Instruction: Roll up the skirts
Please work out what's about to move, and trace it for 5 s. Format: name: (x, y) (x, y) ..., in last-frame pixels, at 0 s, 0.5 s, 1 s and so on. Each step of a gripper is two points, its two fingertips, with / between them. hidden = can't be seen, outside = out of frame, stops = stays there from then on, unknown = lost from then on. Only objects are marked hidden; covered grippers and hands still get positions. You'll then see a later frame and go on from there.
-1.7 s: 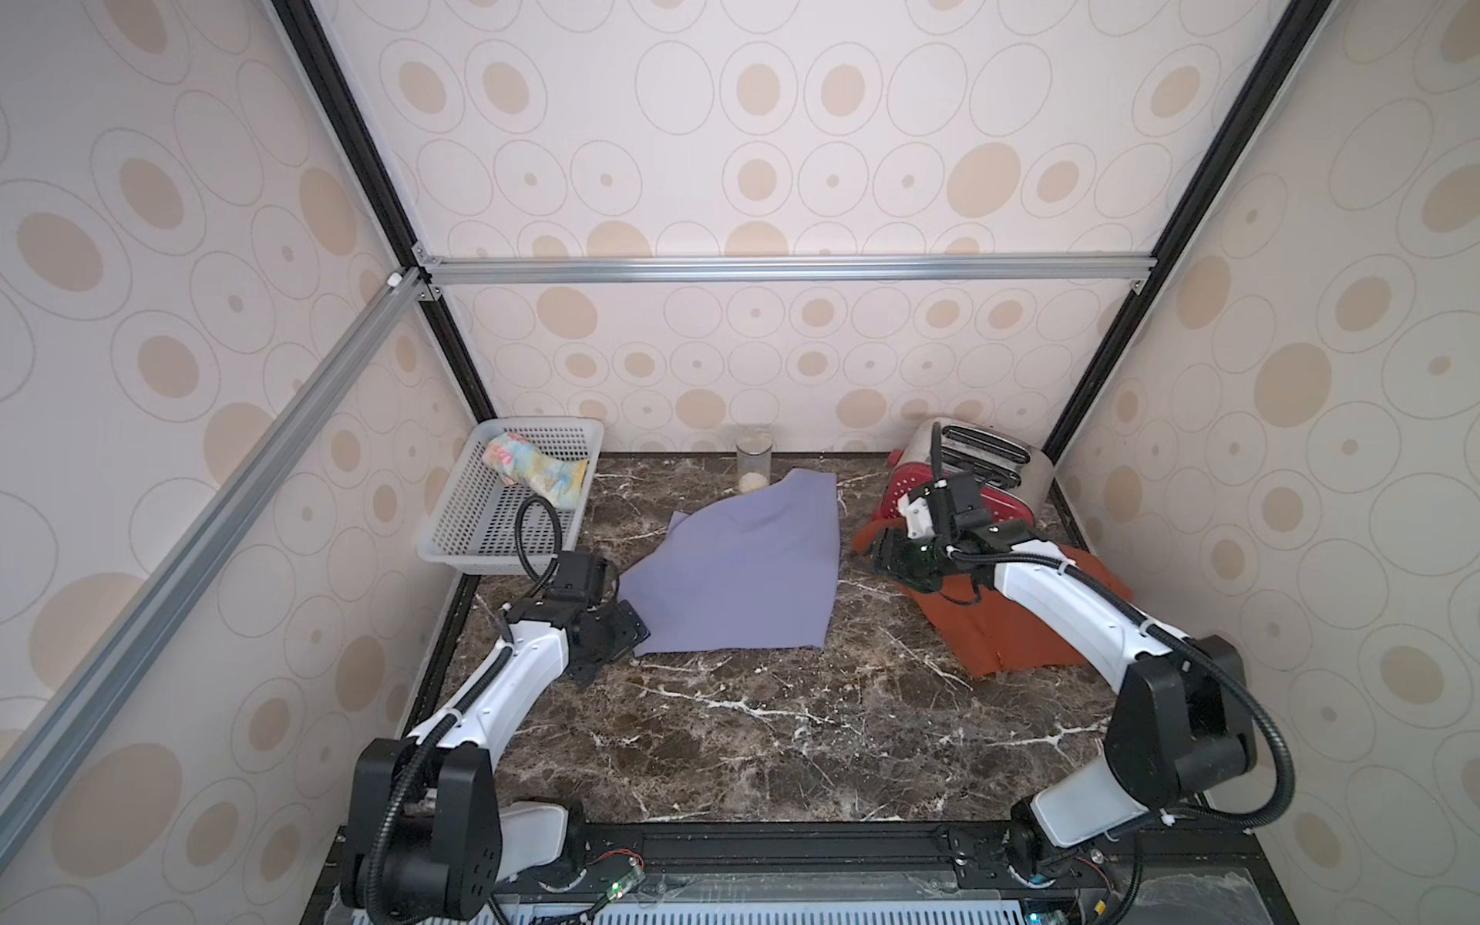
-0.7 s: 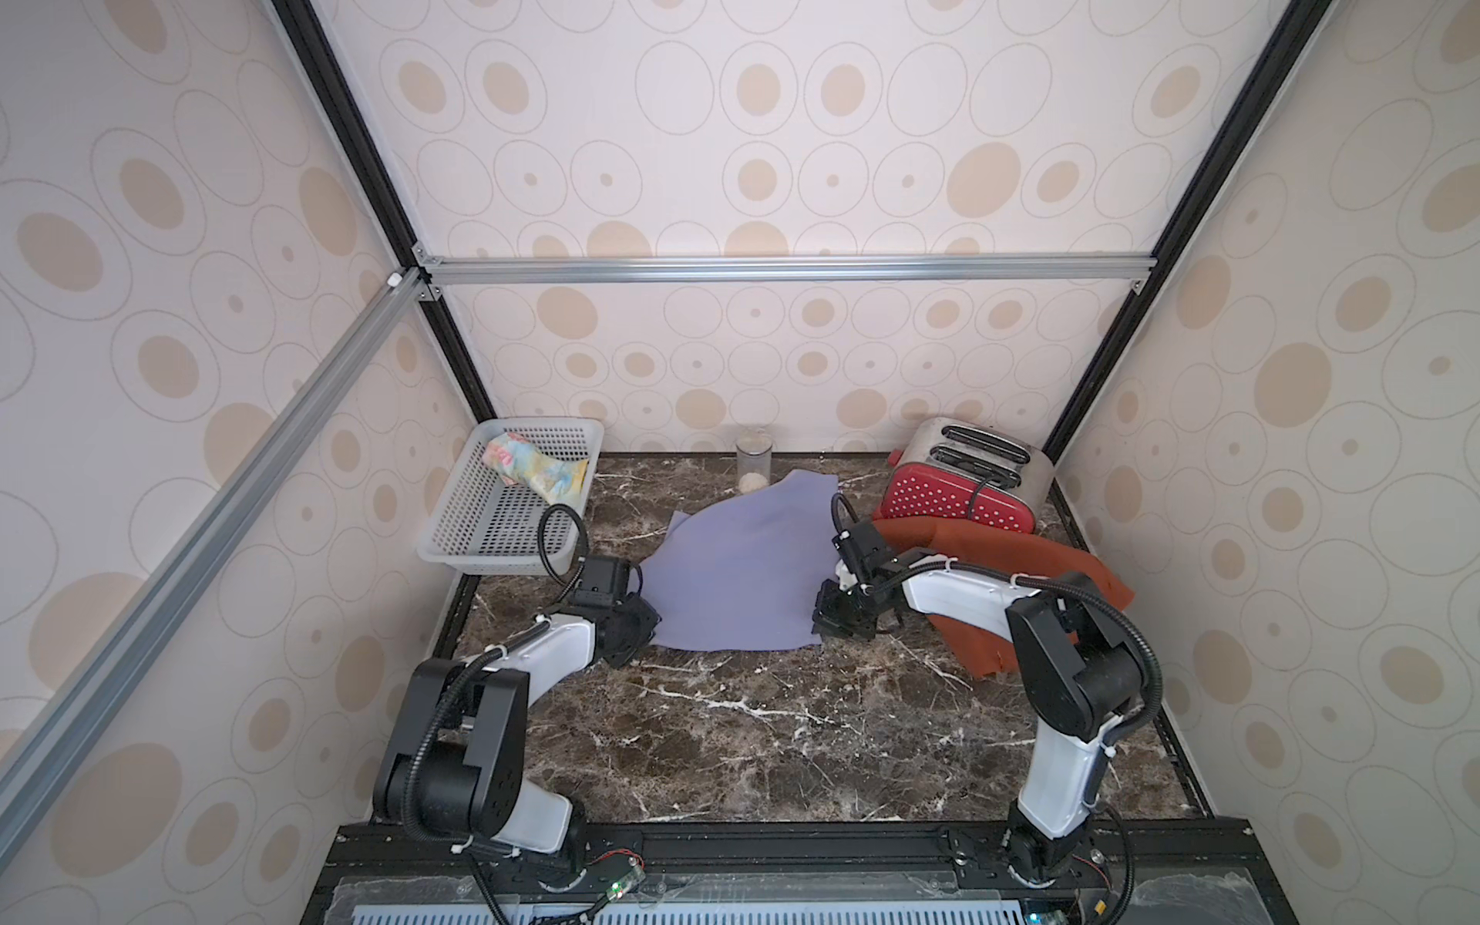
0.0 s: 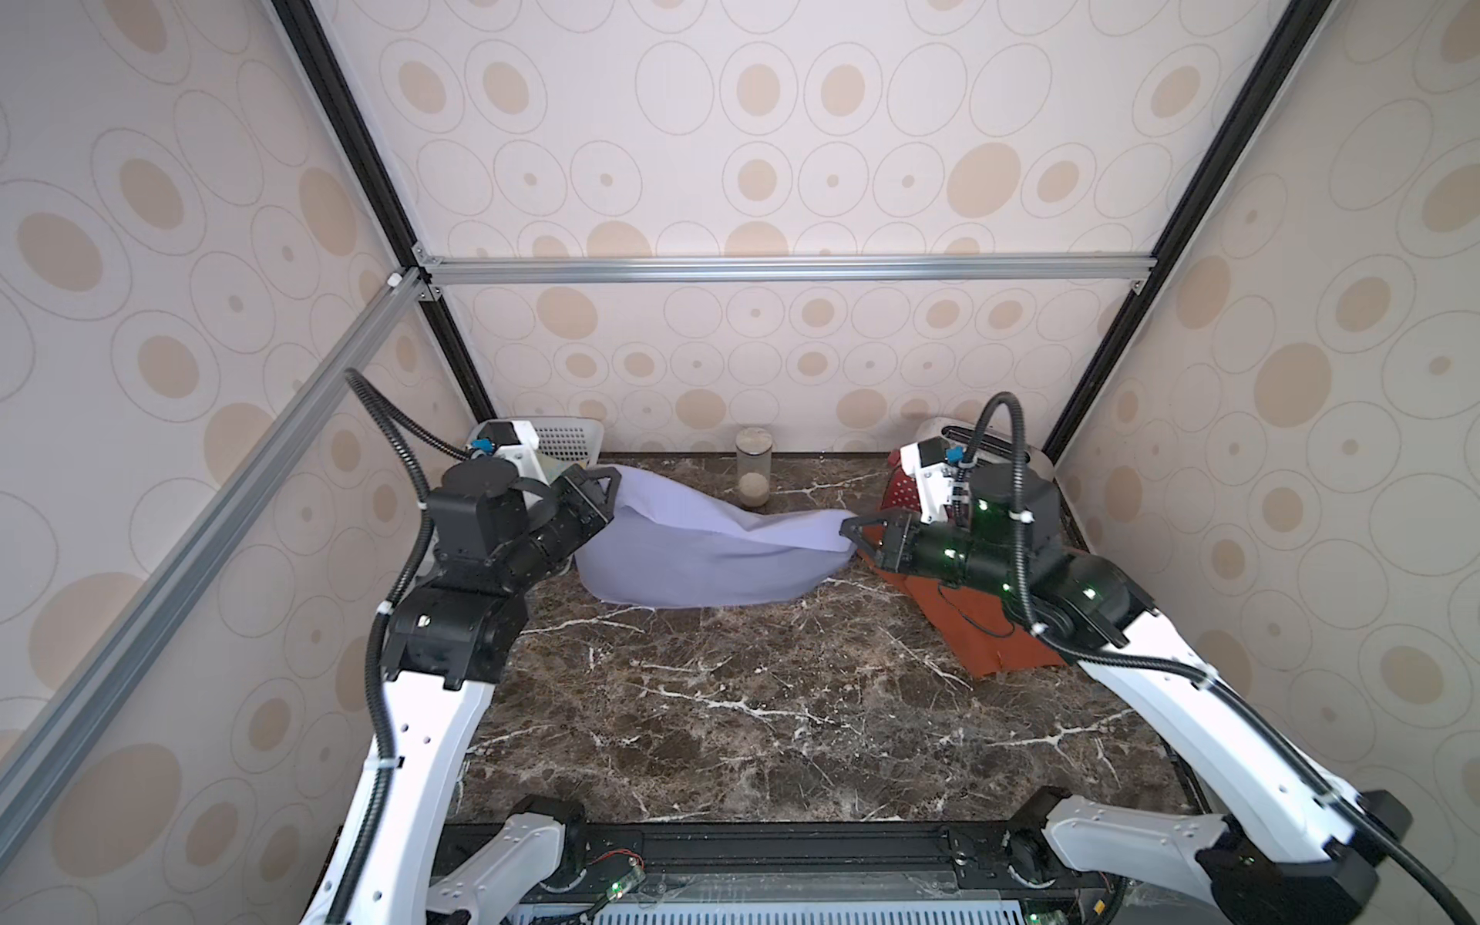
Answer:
lavender skirt: (703, 548) (729, 577) (754, 605) (762, 613) (765, 613) (769, 615) (772, 620) (770, 620) (768, 622) (768, 625) (774, 635)
robot's left gripper: (615, 474)/(616, 474) (597, 481)/(598, 480) (659, 501)/(694, 467) (607, 579)/(652, 544) (597, 673)/(633, 639) (640, 650)/(641, 649) (598, 676)/(653, 644) (578, 513)/(628, 483) (553, 529)/(600, 494) (577, 539)/(622, 507) (610, 592)/(652, 567)
robot's right gripper: (844, 521)/(844, 521) (858, 531)/(858, 531) (838, 504)/(853, 515) (836, 550)/(862, 560) (796, 644)/(821, 646) (830, 605)/(855, 612) (755, 636)/(782, 639) (622, 667)/(663, 669) (613, 676)/(633, 676) (640, 699)/(640, 699) (687, 727)/(687, 727)

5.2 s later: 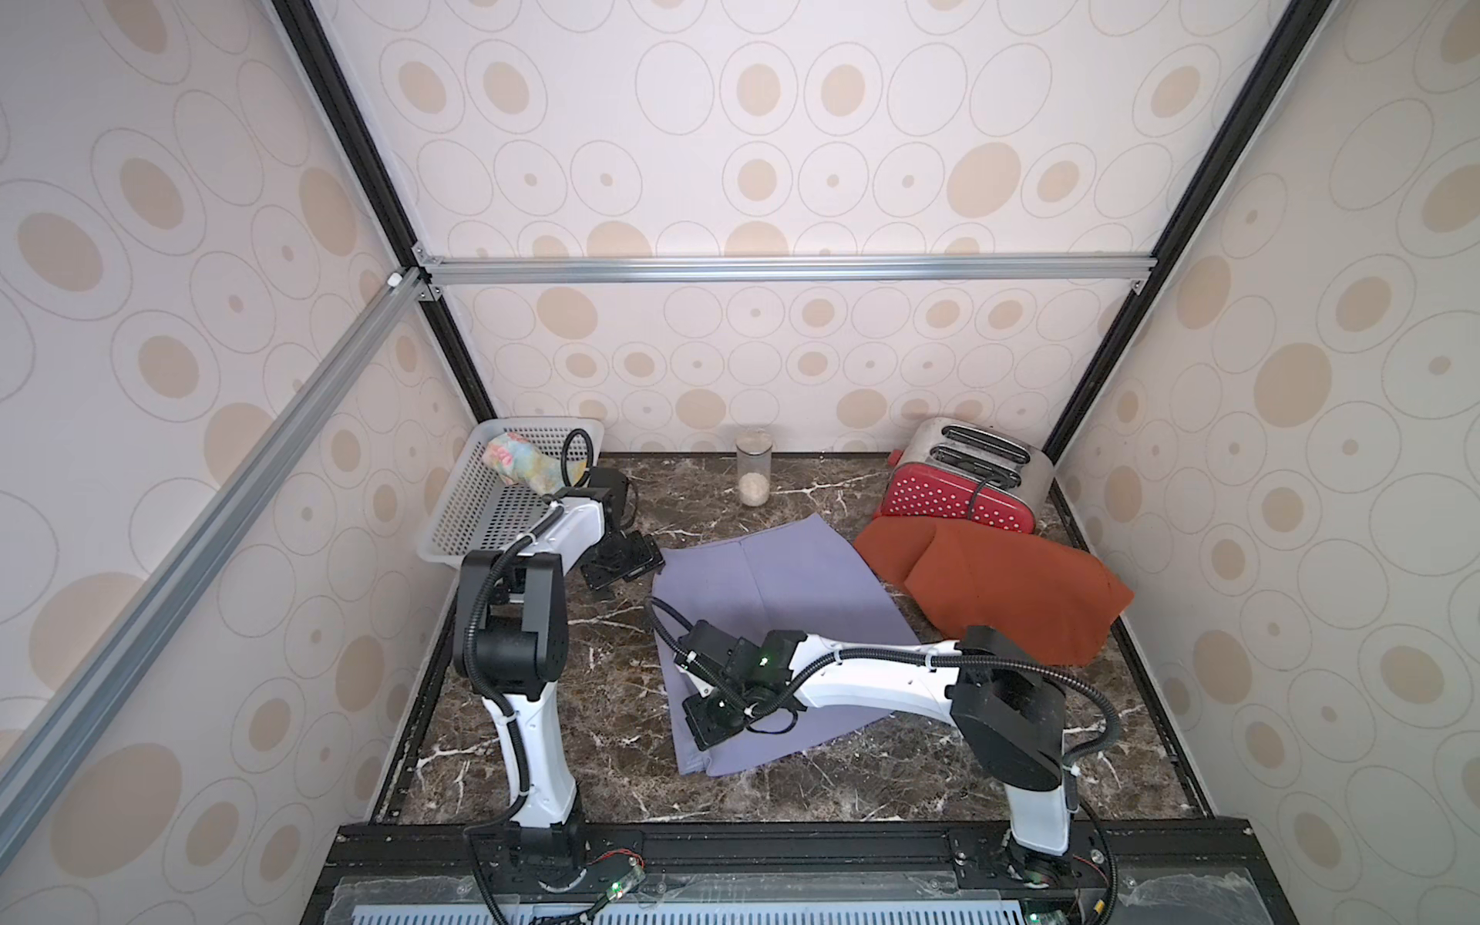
lavender skirt: (777, 638) (777, 638) (757, 635) (717, 627) (710, 636) (710, 636) (710, 636) (712, 640) (717, 649) (719, 628) (732, 610)
robot's left gripper: (618, 594)/(658, 572) (639, 569)/(669, 553) (655, 553)/(656, 552) (607, 524)/(608, 524) (614, 533)/(615, 533) (609, 536)/(610, 536) (618, 536)/(618, 536) (615, 537)/(616, 537) (601, 542)/(602, 541) (644, 485)/(645, 484) (705, 480)/(706, 480)
robot's right gripper: (693, 732)/(693, 732) (692, 728)/(692, 728) (683, 727)/(683, 727) (663, 733)/(664, 732) (614, 720)/(654, 708) (587, 731)/(628, 719) (591, 762)/(618, 753) (614, 768)/(614, 768) (650, 789)/(650, 789) (716, 693)/(716, 693) (779, 646)/(779, 646)

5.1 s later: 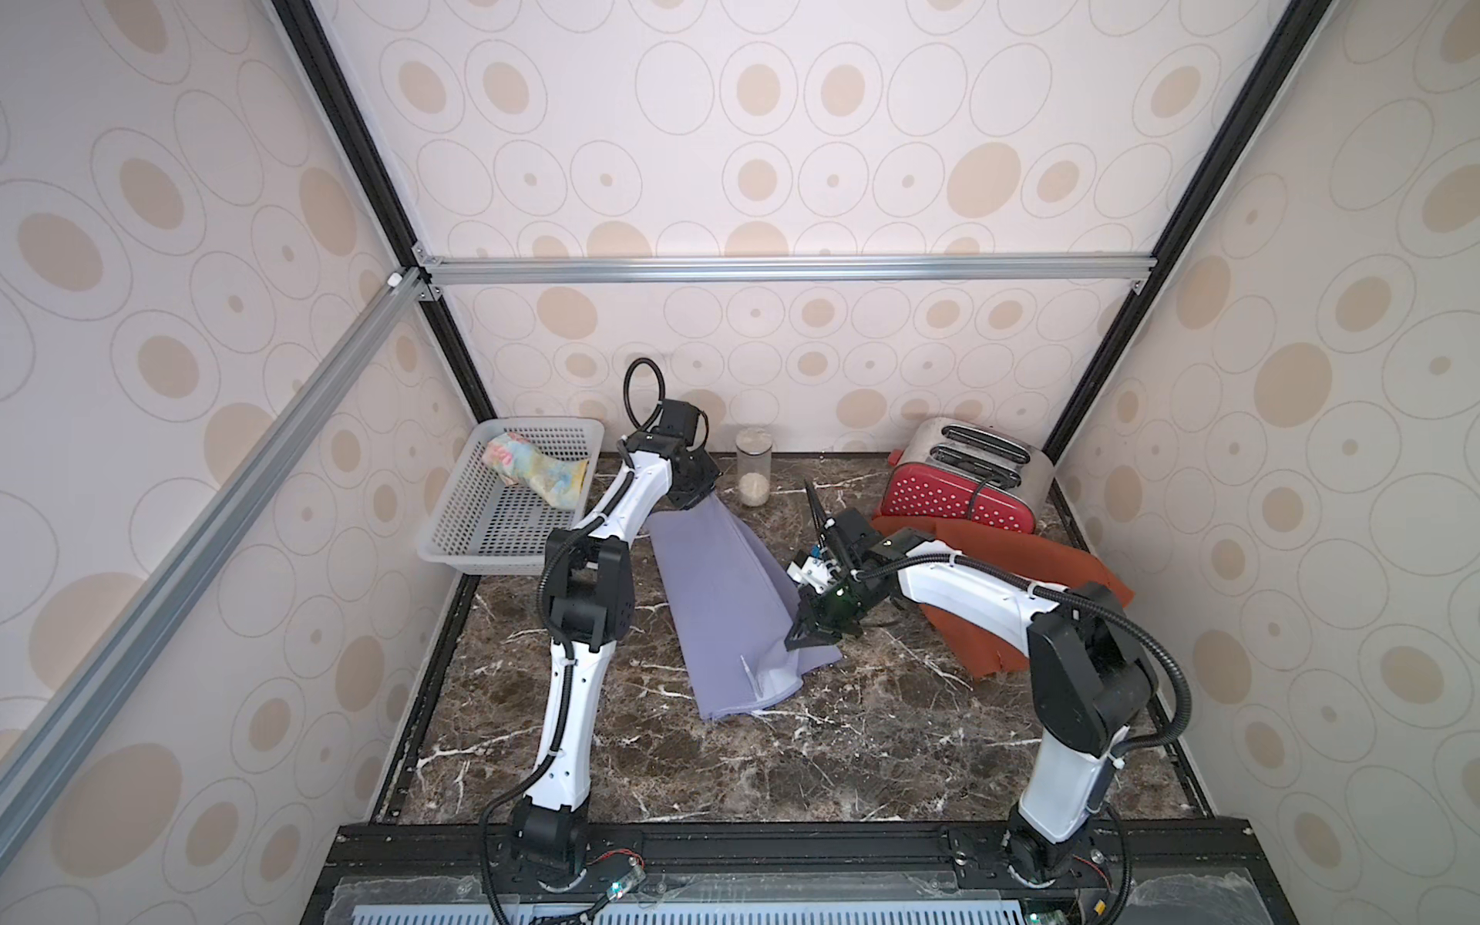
robot's left gripper: (706, 488)/(709, 485) (698, 473)/(717, 456) (675, 511)/(705, 492) (664, 602)/(712, 579) (680, 671)/(721, 640) (696, 685)/(727, 656) (713, 693)/(733, 672) (717, 683)/(718, 682) (698, 674)/(699, 674) (688, 670)/(689, 670) (682, 651)/(683, 651)
robot's right gripper: (786, 644)/(786, 644) (804, 614)/(805, 615) (820, 624)/(829, 625) (822, 626)/(841, 629) (816, 634)/(820, 634) (805, 607)/(806, 607) (822, 631)/(836, 633) (826, 612)/(855, 610) (788, 676)/(800, 638) (766, 698)/(766, 654) (745, 681)/(747, 641)

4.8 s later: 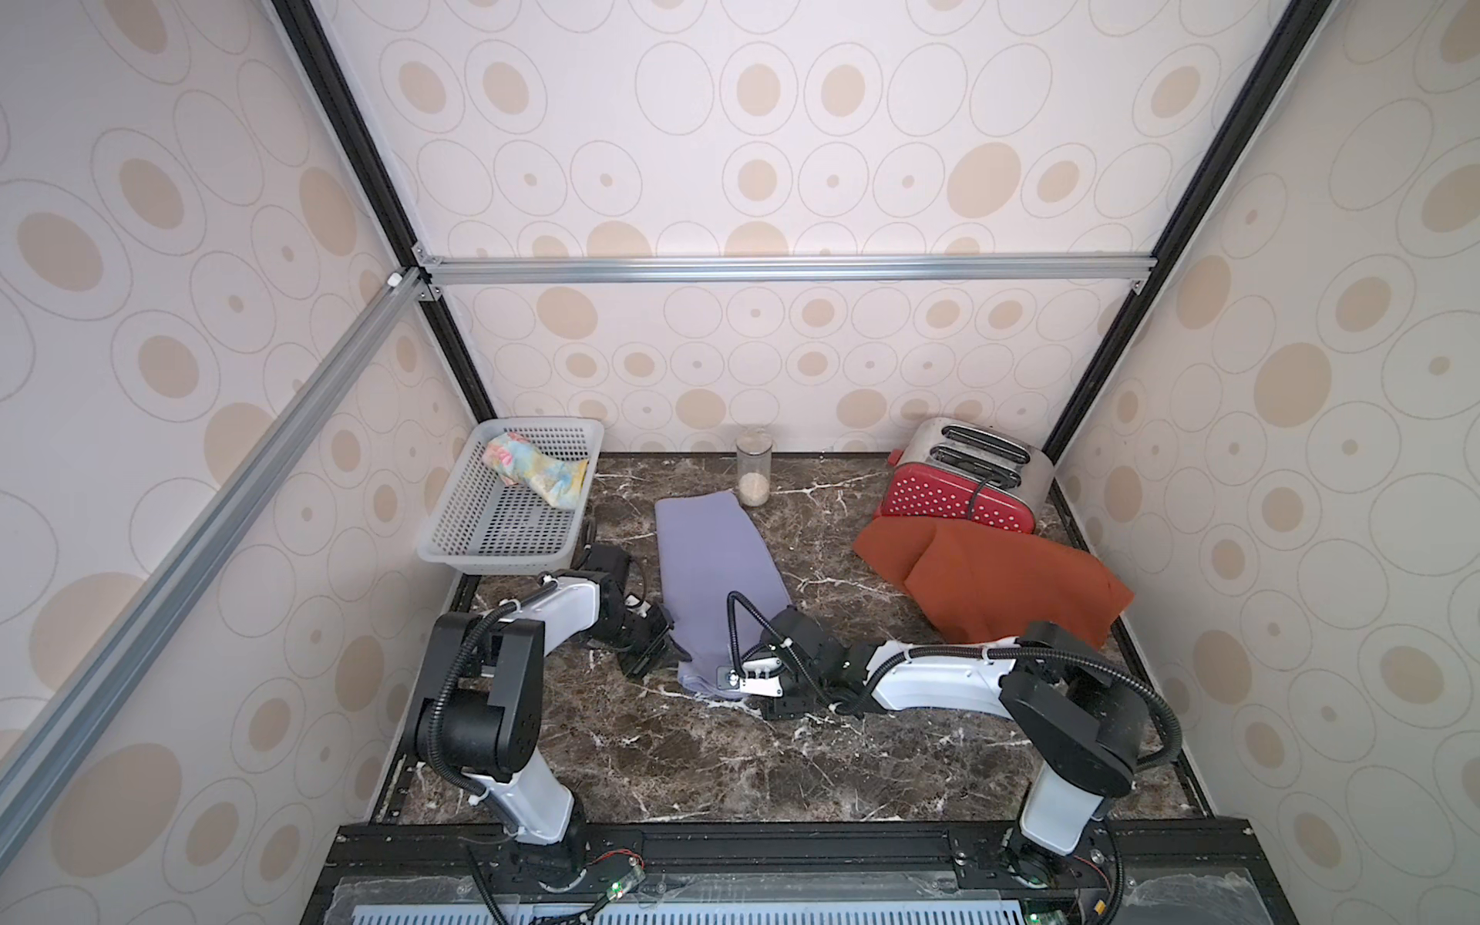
robot's left gripper: (688, 660)/(689, 659) (678, 634)/(678, 633) (669, 614)/(675, 600) (612, 604)/(648, 560) (660, 632)/(716, 636) (708, 638)/(743, 685) (695, 631)/(743, 665) (675, 703)/(708, 664) (680, 696)/(697, 642) (661, 663)/(665, 644) (628, 645)/(629, 643)
robot's right gripper: (758, 699)/(758, 651) (736, 657)/(737, 646) (721, 650)/(721, 650) (706, 649)/(706, 649) (722, 650)/(722, 650) (748, 658)/(748, 658) (748, 667)/(748, 667) (729, 648)/(729, 648) (718, 646)/(718, 646) (721, 656)/(721, 656) (704, 709)/(704, 709)

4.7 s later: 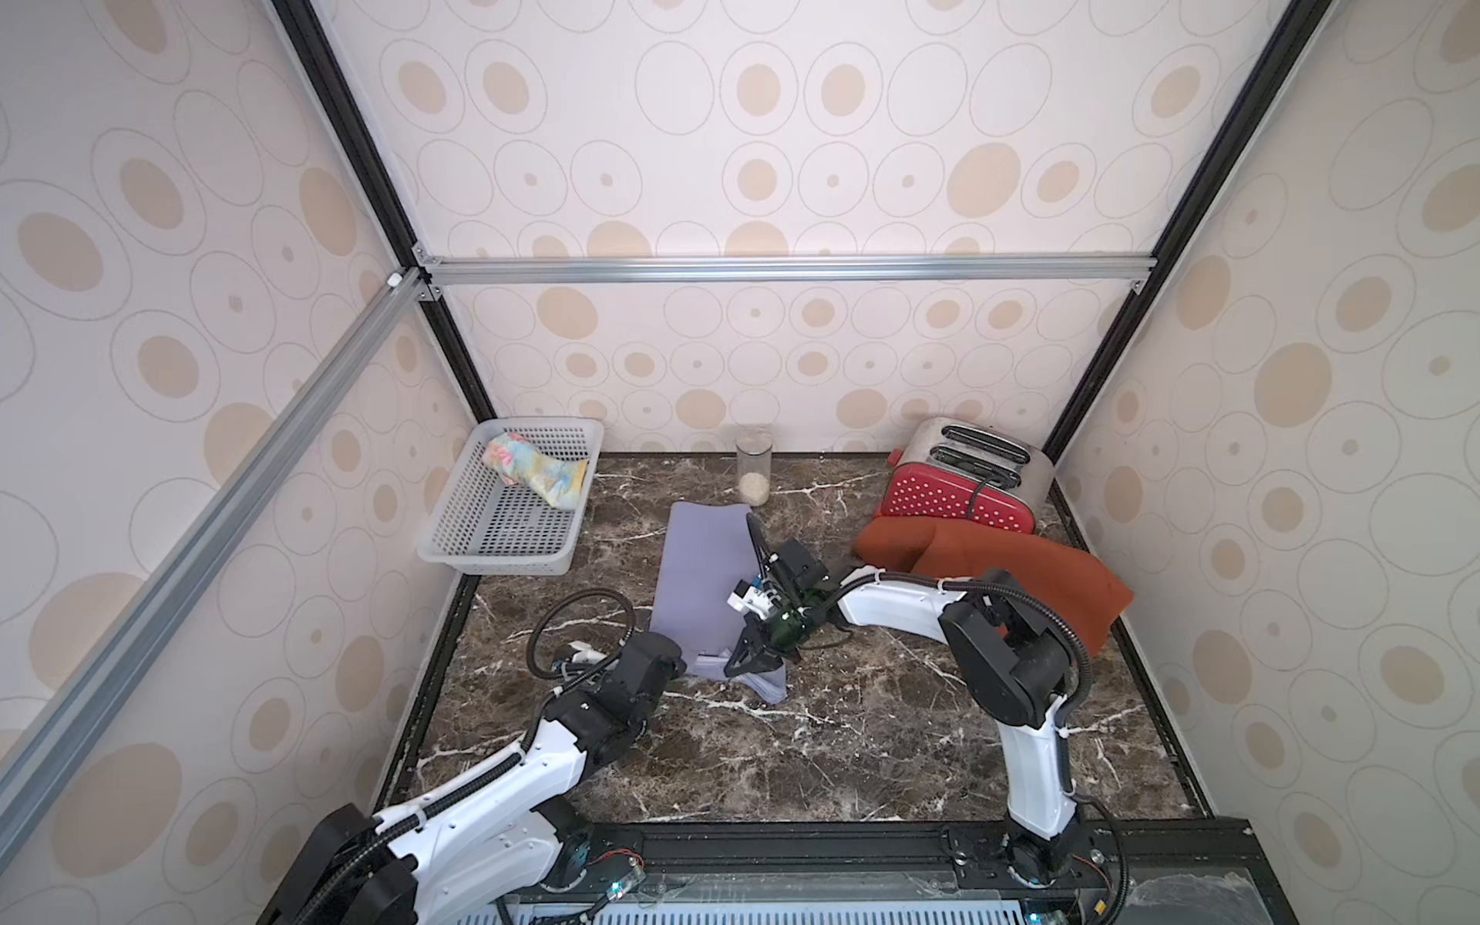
lavender skirt: (717, 599) (708, 612) (700, 626) (696, 629) (696, 624) (695, 620) (691, 610) stops
robot's left gripper: (644, 654)/(646, 650) (621, 637)/(622, 635) (646, 607)/(648, 606) (633, 629)/(635, 629) (631, 624)/(632, 623) (635, 621)/(636, 620) (635, 621)/(636, 621) (630, 609)/(649, 598) (593, 587)/(644, 556) (610, 595)/(656, 561) (623, 558)/(659, 516)
robot's right gripper: (725, 674)/(725, 674) (696, 692)/(696, 692) (710, 665)/(710, 665) (704, 653)/(708, 653) (764, 632)/(783, 629) (670, 728)/(693, 676) (676, 705)/(690, 664) (696, 662)/(696, 661) (679, 647)/(680, 646) stops

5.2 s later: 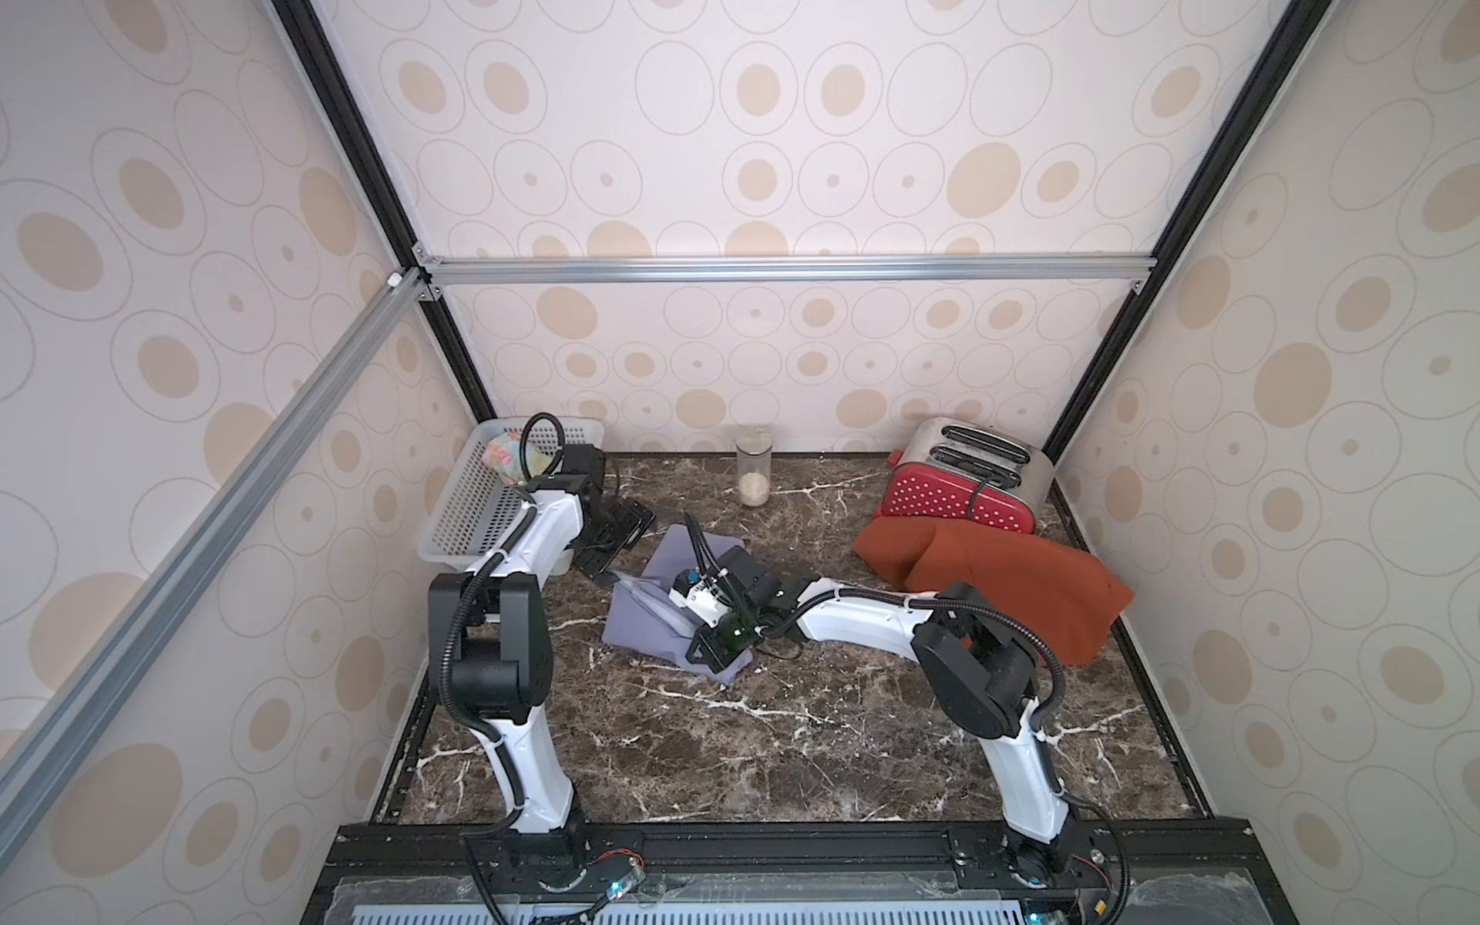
lavender skirt: (682, 606) (683, 608) (684, 610) (686, 609) (688, 609) (691, 613) (708, 613) stops
robot's left gripper: (617, 574)/(650, 530) (642, 596)/(663, 547) (649, 582)/(666, 530) (635, 561)/(652, 508) (635, 662)/(669, 619) (636, 663)/(669, 623) (644, 623)/(646, 622) stops
robot's right gripper: (687, 657)/(687, 657) (688, 674)/(688, 674) (686, 673)/(686, 672) (686, 672)/(687, 672) (689, 672)/(689, 672) (687, 675)/(687, 675) (689, 661)/(690, 661) (692, 652)/(695, 654) (710, 639)/(723, 651) (695, 685)/(727, 654) (674, 667)/(707, 634)

